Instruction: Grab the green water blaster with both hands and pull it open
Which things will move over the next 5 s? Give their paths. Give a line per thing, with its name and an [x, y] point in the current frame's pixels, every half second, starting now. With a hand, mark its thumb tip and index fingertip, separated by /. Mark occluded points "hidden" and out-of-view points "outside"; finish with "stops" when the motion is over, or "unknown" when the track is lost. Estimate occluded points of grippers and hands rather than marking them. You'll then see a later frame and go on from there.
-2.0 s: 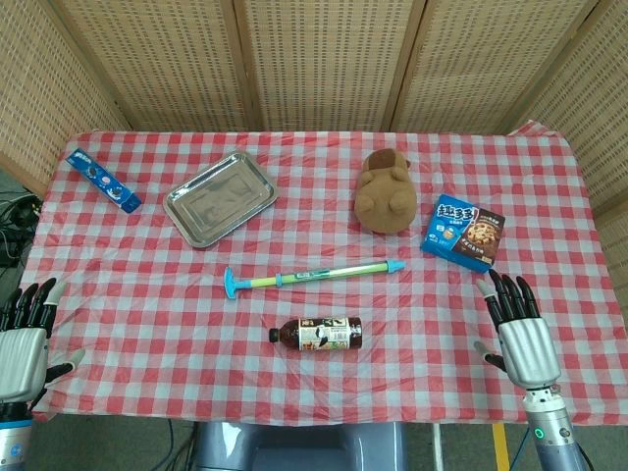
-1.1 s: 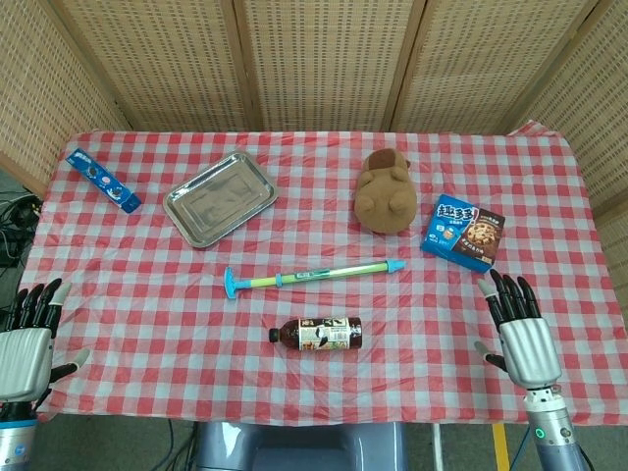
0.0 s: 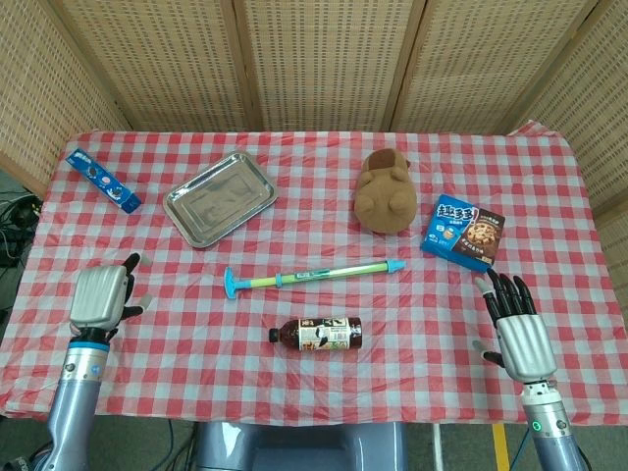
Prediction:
green and blue water blaster: [313, 275] [313, 275] [313, 275] [313, 275] [313, 275] [313, 275] [314, 275] [312, 281] [295, 267] [273, 257] [263, 251]
left robot hand: [150, 296]/[149, 262] [193, 284]/[195, 251] [224, 281]/[225, 251] [243, 283]/[245, 258] [248, 287]/[249, 265] [249, 289]/[251, 270] [251, 289]/[253, 272] [244, 285]/[247, 267] [225, 278]/[227, 254] [198, 267]/[198, 244] [185, 261]/[185, 240]
right robot hand: [474, 342]/[477, 279] [474, 341]/[478, 278] [473, 341]/[477, 277] [475, 340]/[480, 274] [476, 340]/[484, 273] [477, 339]/[485, 274] [478, 339]/[487, 273] [478, 340]/[486, 274] [470, 341]/[477, 276] [445, 328]/[446, 270] [406, 300]/[401, 248]

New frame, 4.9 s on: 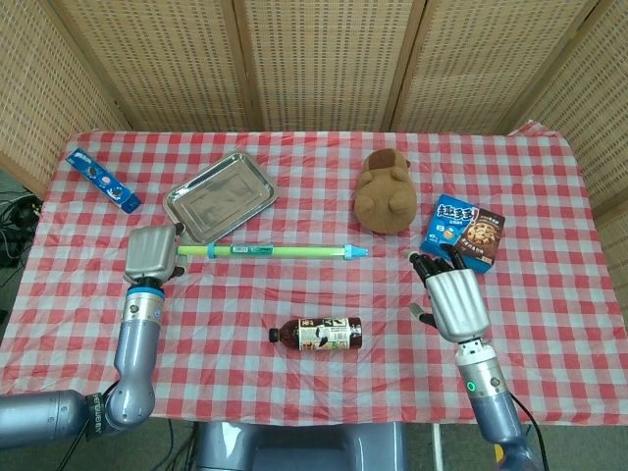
green and blue water blaster: [261, 251] [270, 249] [283, 255] [286, 262] [288, 266] [289, 268] [285, 265] [292, 263] stops
left robot hand: [184, 262]/[184, 240] [189, 259]/[189, 236] [203, 266]/[204, 244] [206, 268]/[208, 246] [207, 268]/[209, 246] [208, 268]/[210, 246] [201, 266]/[203, 245] [188, 267]/[190, 245] [171, 268]/[172, 246] [161, 268]/[160, 246] [155, 268]/[155, 246]
right robot hand: [411, 305]/[405, 252] [387, 279]/[382, 231] [373, 287]/[370, 238] [365, 288]/[362, 245] [365, 290]/[363, 259] [365, 289]/[365, 267] [370, 285]/[372, 264] [391, 280]/[395, 259] [411, 278]/[415, 256] [422, 276]/[426, 255] [431, 275]/[435, 253]

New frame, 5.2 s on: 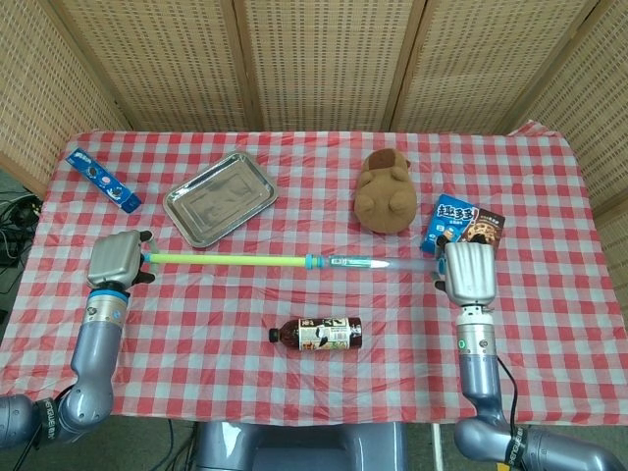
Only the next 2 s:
green and blue water blaster: [295, 262] [298, 277] [299, 283] stops
left robot hand: [154, 268]/[154, 246] [160, 287]/[157, 245] [167, 296]/[169, 245] [152, 297]/[151, 235] [110, 327]/[97, 266]
right robot hand: [434, 275]/[438, 252] [438, 286]/[444, 238] [441, 296]/[446, 233] [441, 308]/[442, 244] [470, 336]/[479, 273]

